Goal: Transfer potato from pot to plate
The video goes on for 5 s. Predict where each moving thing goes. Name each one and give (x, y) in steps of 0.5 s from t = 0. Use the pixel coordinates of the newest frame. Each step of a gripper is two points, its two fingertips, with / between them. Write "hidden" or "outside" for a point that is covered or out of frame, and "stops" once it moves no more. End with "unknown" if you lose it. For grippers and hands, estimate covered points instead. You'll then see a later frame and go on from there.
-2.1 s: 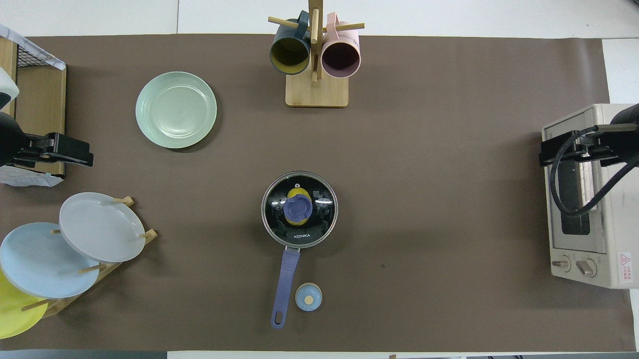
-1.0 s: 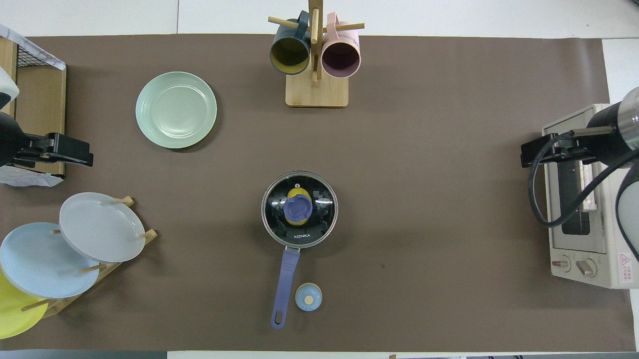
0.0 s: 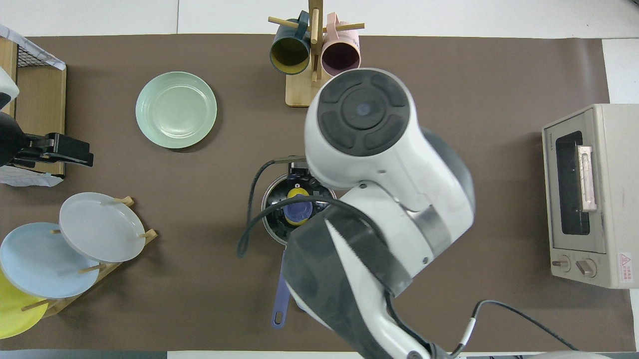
glass lid with blue knob: (300, 208) (300, 208) (300, 208) (300, 208) (300, 208) (299, 208) (312, 190) (382, 153) (468, 163) (484, 176) (475, 179)
robot's left gripper: (87, 159)/(32, 160) (87, 159)/(32, 160) (87, 159)/(32, 160) (87, 159)/(32, 160) (87, 159)/(32, 160) (89, 159)/(35, 160) (90, 159)/(35, 160) (123, 155)/(69, 155) (219, 172)/(166, 173) (304, 203)/(261, 205) (317, 204)/(278, 207)
robot's right gripper: (326, 184)/(279, 185) (324, 205)/(281, 210) (320, 210)/(280, 217) (318, 207)/(280, 214) (314, 206)/(280, 213) (311, 205)/(283, 211) (319, 189)/(290, 194) (399, 142)/(369, 148) (503, 152)/(474, 159) (502, 176)/(475, 182) (492, 171)/(468, 176)

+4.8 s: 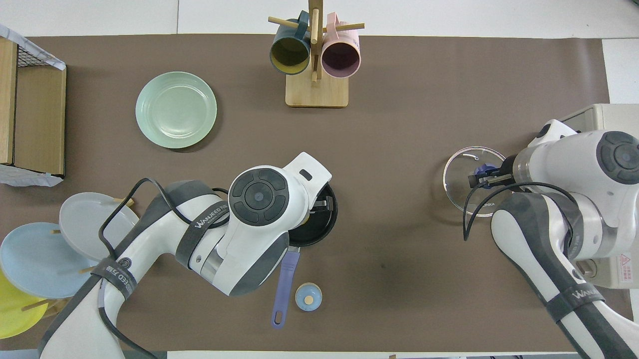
glass lid with blue knob: (479, 182) (470, 176) (463, 179) stops
yellow potato: hidden hidden hidden hidden hidden (297, 199) (261, 171) (167, 115) (164, 98) (165, 93) (169, 94)
robot's left gripper: (317, 204)/(277, 207) (315, 206)/(278, 211) (316, 205)/(280, 211) (317, 205)/(282, 212) (312, 204)/(289, 209) (312, 199)/(289, 204) (272, 163)/(244, 171) (165, 99)/(138, 105) (171, 88)/(148, 91) (175, 91)/(153, 92) (178, 94)/(149, 95)
robot's right gripper: (498, 176)/(473, 181) (486, 168)/(462, 173) (480, 175)/(456, 181) (489, 171)/(455, 178) (542, 152)/(497, 159) (577, 161)/(526, 165) (584, 168)/(530, 173) (595, 171)/(540, 174) (591, 173)/(535, 175) (609, 171)/(553, 171) (622, 172)/(565, 169)

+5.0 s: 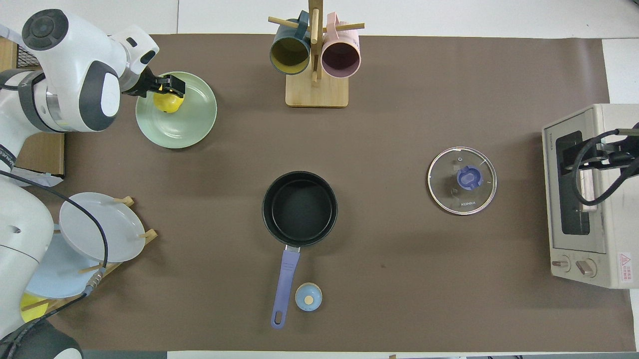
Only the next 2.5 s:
robot's left gripper: (178, 93)/(147, 94) (126, 78)/(81, 79) (77, 119)/(22, 121) (95, 159)/(43, 161) (75, 173)/(17, 175) (82, 178)/(26, 180)

